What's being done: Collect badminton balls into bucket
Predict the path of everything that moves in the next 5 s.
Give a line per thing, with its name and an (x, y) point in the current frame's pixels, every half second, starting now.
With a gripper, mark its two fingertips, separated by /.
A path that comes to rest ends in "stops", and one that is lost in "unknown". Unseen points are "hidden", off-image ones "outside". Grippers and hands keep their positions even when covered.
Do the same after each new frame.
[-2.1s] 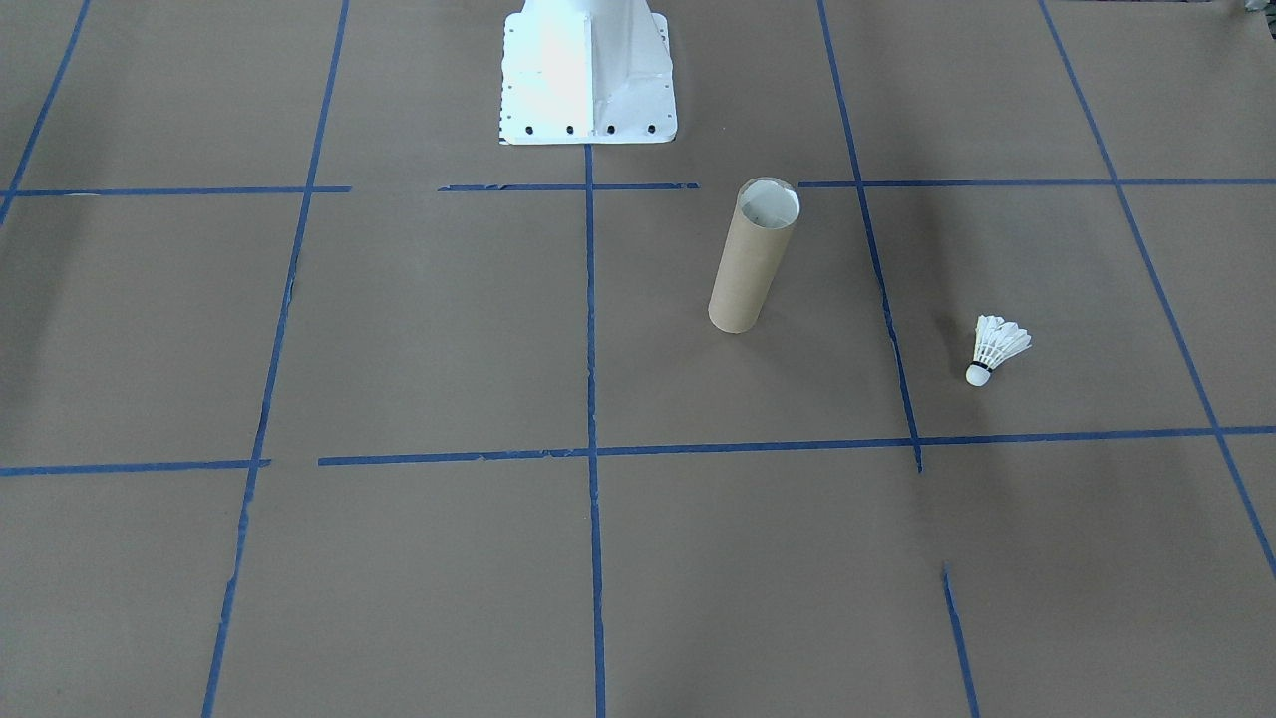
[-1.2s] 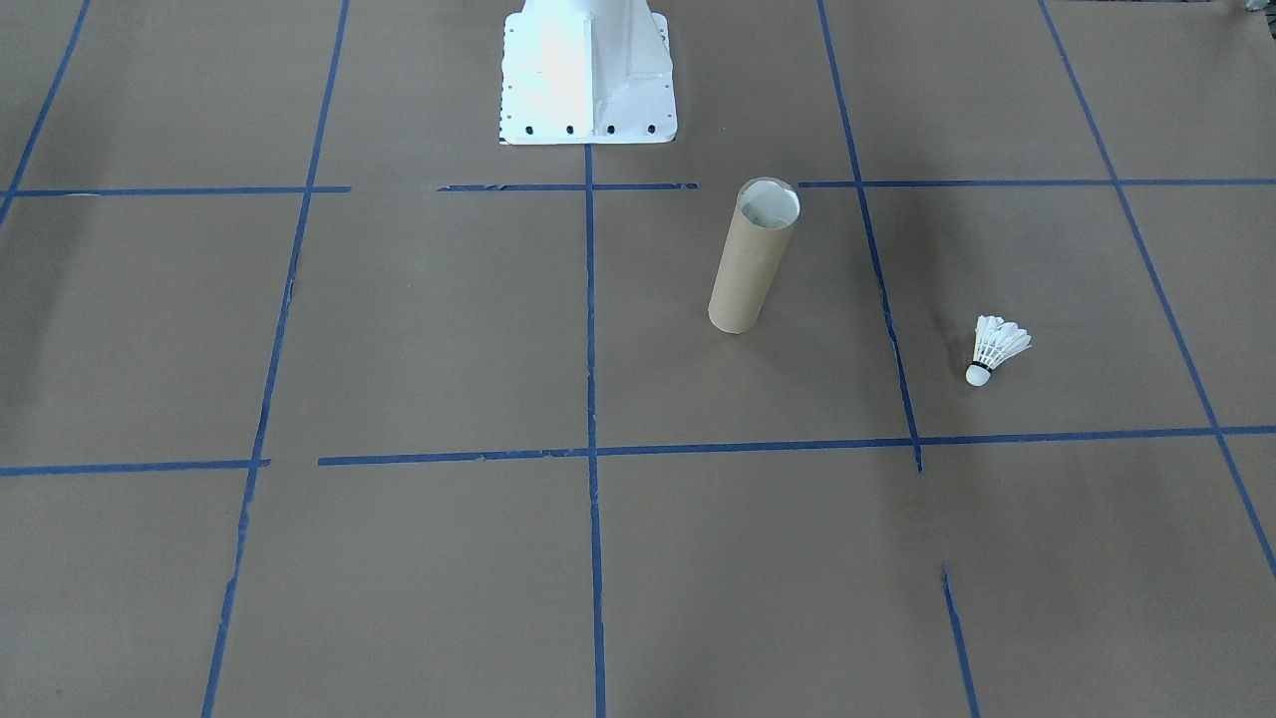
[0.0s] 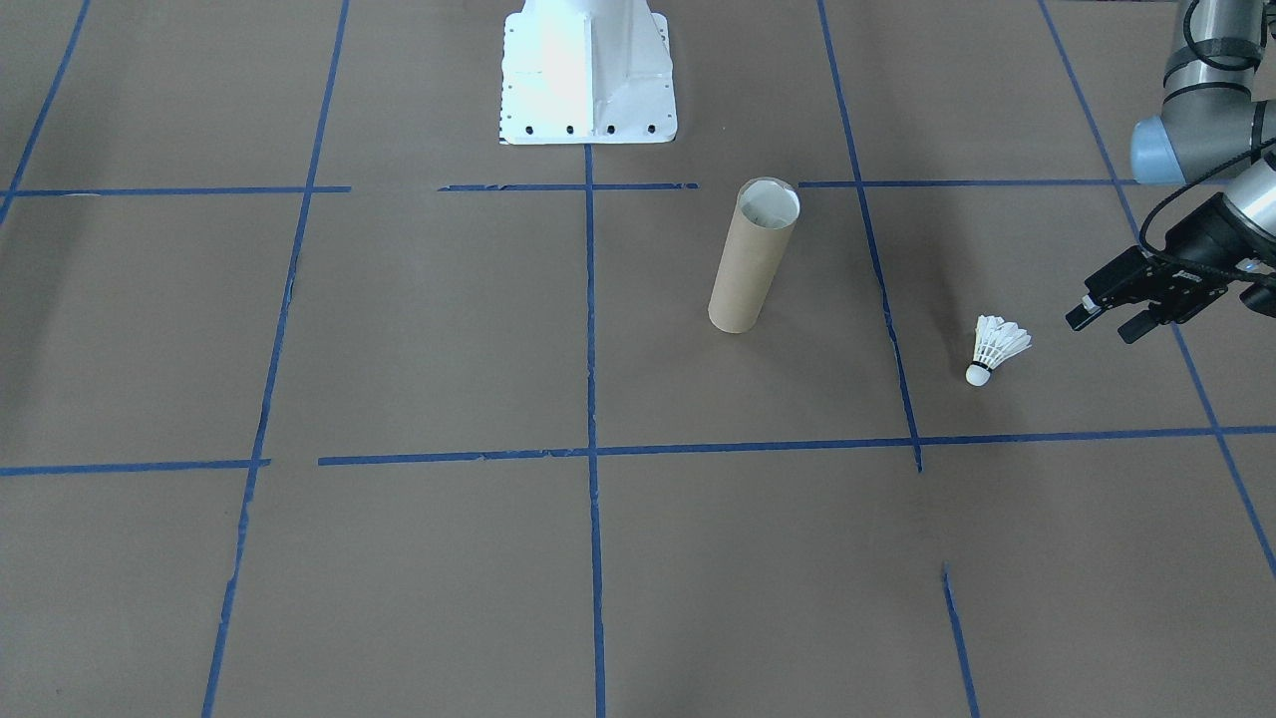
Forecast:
white shuttlecock: (995, 347) (995, 347) (995, 347) (995, 347) (995, 347) (995, 347) (995, 347) (984, 325) (972, 300) (962, 273) (954, 232)
black robot gripper: (1075, 321)/(1126, 335) (1041, 322)/(1066, 329) (1016, 325)/(1024, 327) (1007, 331)/(1016, 334) (999, 337)/(1008, 340) (992, 340)/(1001, 344) (987, 337)/(995, 341) (976, 316)/(984, 320) (964, 292)/(972, 296) (952, 262)/(962, 267) (942, 215)/(953, 222)

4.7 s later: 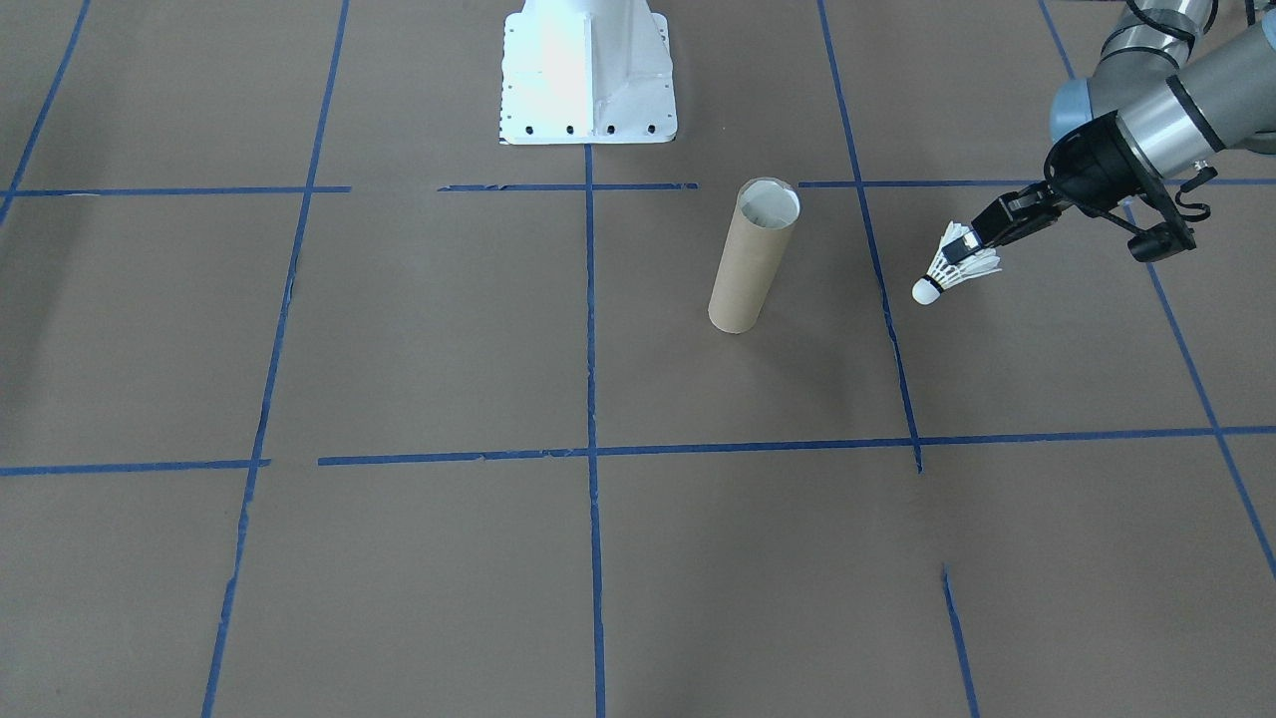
white shuttlecock: (957, 261) (951, 211) (919, 183) (871, 170) (838, 164) (830, 172) (822, 179) (814, 170) (806, 161) (792, 172) (776, 193)
black robot gripper: (947, 249)/(957, 255) (938, 190)/(950, 198) (902, 162)/(914, 169) (848, 153)/(861, 158) (815, 150)/(829, 154) (814, 157)/(828, 161) (814, 163)/(827, 167) (804, 155)/(818, 159) (795, 145)/(808, 149) (782, 146)/(804, 146) (767, 152)/(802, 146)

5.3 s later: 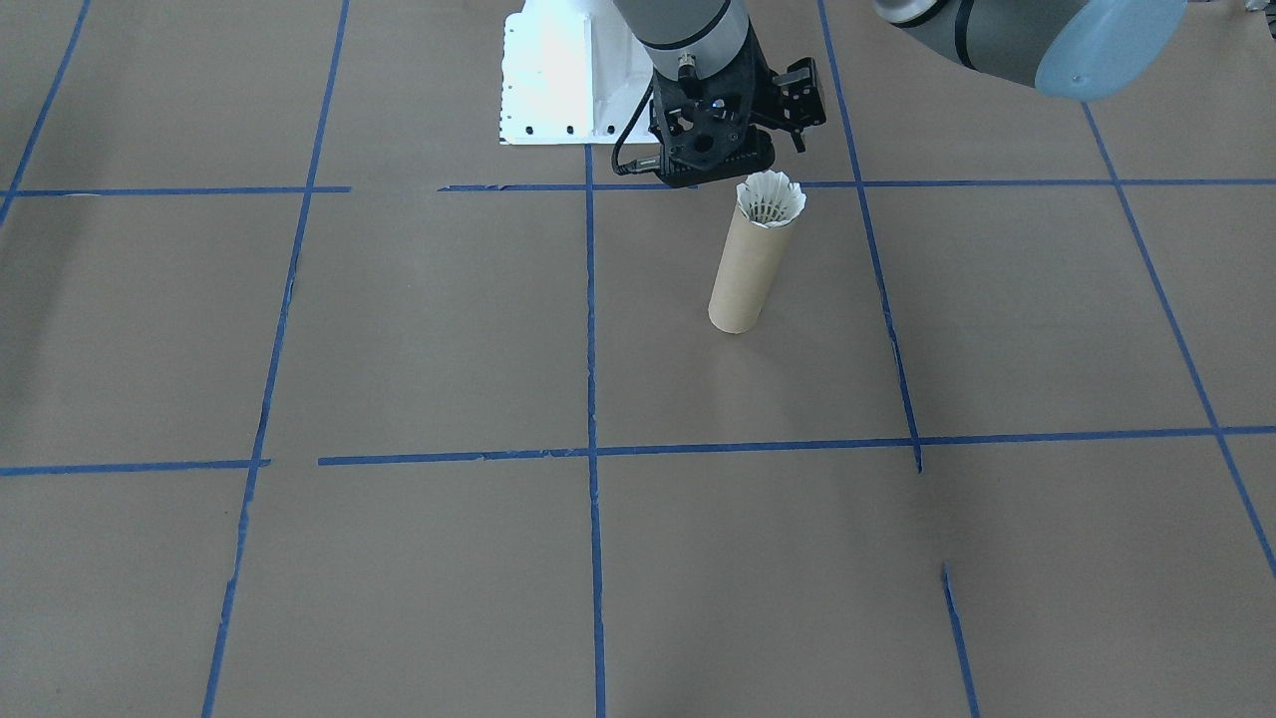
black robot gripper: (760, 156)/(801, 146) (797, 227)/(864, 226) (835, 298)/(926, 307) (901, 338)/(1005, 352) (996, 349)/(1099, 362) (1089, 359)/(1192, 371) outside outside outside outside outside

